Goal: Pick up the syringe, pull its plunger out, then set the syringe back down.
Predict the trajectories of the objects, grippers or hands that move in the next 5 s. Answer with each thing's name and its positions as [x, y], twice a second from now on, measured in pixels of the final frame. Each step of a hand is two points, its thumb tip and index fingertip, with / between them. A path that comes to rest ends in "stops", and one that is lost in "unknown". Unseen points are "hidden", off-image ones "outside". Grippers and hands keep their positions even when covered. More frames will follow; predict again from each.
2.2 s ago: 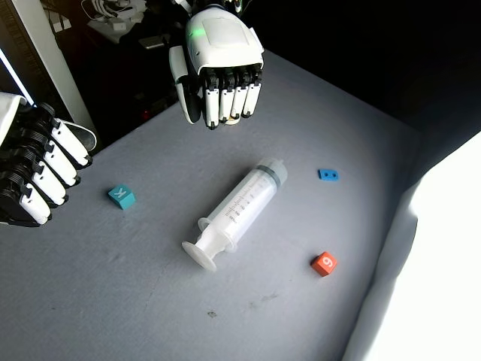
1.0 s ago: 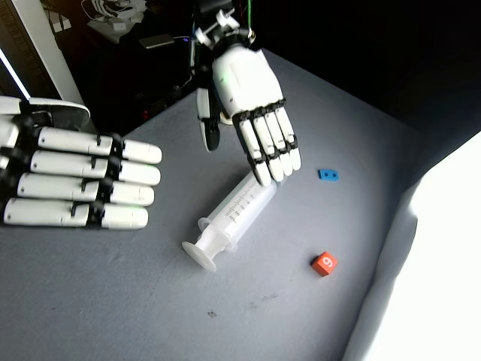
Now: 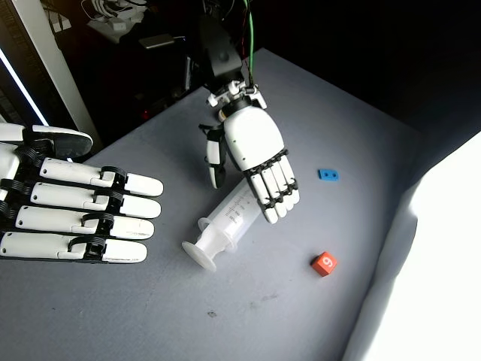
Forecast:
large translucent plastic syringe: [236, 213] [236, 213] [232, 210] [227, 206] [222, 195] [219, 182] [218, 177] [217, 176] [219, 175] [219, 175] [214, 176]
left robot hand: [92, 142]/[163, 187] [93, 143]/[164, 187] [93, 143]/[164, 186] [93, 143]/[164, 185] [92, 155]/[165, 179] [93, 164]/[168, 178] [119, 166]/[190, 174] [158, 183]/[228, 189] [180, 204]/[251, 214] [183, 214]/[248, 224] [177, 218]/[232, 228]
right robot hand: [217, 188]/[273, 223] [216, 200]/[270, 235] [212, 204]/[259, 231] [207, 202]/[249, 220] [203, 190]/[243, 211] [202, 176]/[243, 200] [199, 167]/[244, 196] stops

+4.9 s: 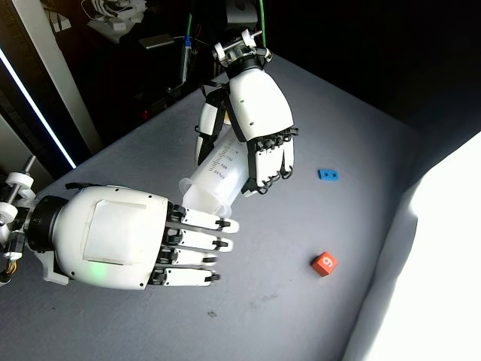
large translucent plastic syringe: [216, 176] [207, 177] [187, 184] [169, 195] [155, 204] [152, 210] [170, 214] [196, 216] [208, 215] [215, 208] [216, 203]
left robot hand: [180, 218]/[239, 227] [164, 217]/[206, 229] [132, 214]/[173, 242] [100, 228]/[138, 262] [75, 239]/[111, 277] [65, 248]/[113, 292] [66, 239]/[134, 304] [68, 209]/[141, 305] [70, 192]/[144, 297] [69, 187]/[145, 292] [70, 189]/[145, 291]
right robot hand: [198, 165]/[244, 196] [192, 164]/[238, 196] [179, 162]/[224, 200] [174, 160]/[219, 201] [174, 159]/[218, 201] [179, 160]/[223, 200] [191, 161]/[236, 197] [207, 164]/[253, 194] [215, 166]/[260, 194] [217, 168]/[258, 192] [213, 167]/[252, 189]

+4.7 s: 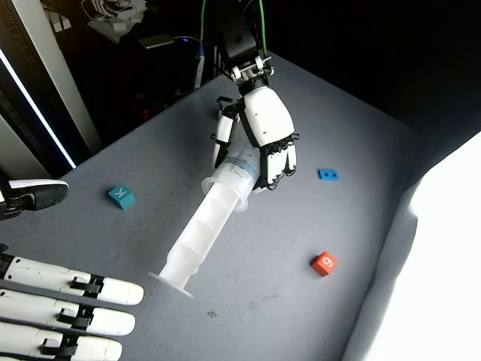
left robot hand: [68, 187]/[144, 294] [71, 189]/[146, 290] [72, 190]/[147, 285] [71, 191]/[148, 285] [72, 194]/[148, 284] [73, 198]/[148, 281] [73, 201]/[148, 282] [74, 204]/[147, 281] [75, 209]/[144, 282] [77, 228]/[103, 276] [77, 244]/[63, 269]
right robot hand: [214, 168]/[255, 192] [212, 167]/[250, 187] [211, 166]/[247, 185] [210, 166]/[247, 185] [211, 167]/[248, 188] [211, 168]/[259, 196] [205, 169]/[267, 199] [202, 169]/[272, 204] [179, 146]/[256, 199] [177, 128]/[229, 158] [192, 124]/[213, 123]

